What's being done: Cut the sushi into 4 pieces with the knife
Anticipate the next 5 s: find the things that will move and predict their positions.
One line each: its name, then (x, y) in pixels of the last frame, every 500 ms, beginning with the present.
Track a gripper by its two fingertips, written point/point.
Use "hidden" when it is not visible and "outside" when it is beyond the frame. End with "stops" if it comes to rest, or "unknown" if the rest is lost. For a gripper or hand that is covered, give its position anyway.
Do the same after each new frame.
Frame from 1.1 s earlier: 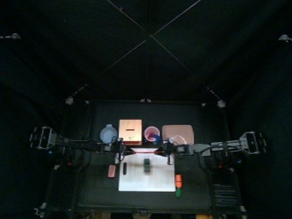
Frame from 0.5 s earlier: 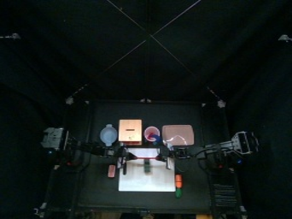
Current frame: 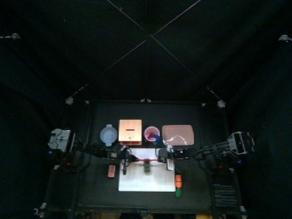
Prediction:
red knife: (148, 160) (148, 159) (148, 160) (148, 162) (149, 164) (149, 160) (148, 163) (148, 166) (149, 167) (148, 166) (148, 164)
left gripper: (139, 160)/(139, 160) (139, 159)/(139, 160) (139, 159)/(139, 160) (139, 161)/(139, 162) (141, 164)/(141, 165) (140, 159)/(140, 160) (139, 163)/(139, 163) (138, 166)/(138, 167) (139, 168)/(139, 169) (139, 166)/(139, 166) (138, 163)/(138, 164)
right gripper: (156, 160)/(156, 161) (156, 158)/(156, 160) (157, 159)/(157, 160) (157, 161)/(157, 162) (157, 163)/(157, 165) (157, 159)/(157, 160) (156, 162)/(156, 163) (156, 165)/(156, 166) (157, 166)/(157, 167) (156, 164)/(156, 166) (156, 163)/(156, 164)

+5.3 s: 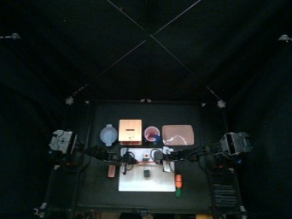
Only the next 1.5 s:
red knife: (147, 162) (148, 166) (148, 169) (148, 172)
left gripper: (138, 162)/(138, 163) (139, 165)/(139, 166) (139, 169)/(139, 170) (139, 173)/(139, 174)
right gripper: (155, 161)/(155, 163) (155, 165)/(155, 166) (156, 168)/(156, 169) (156, 171)/(156, 172)

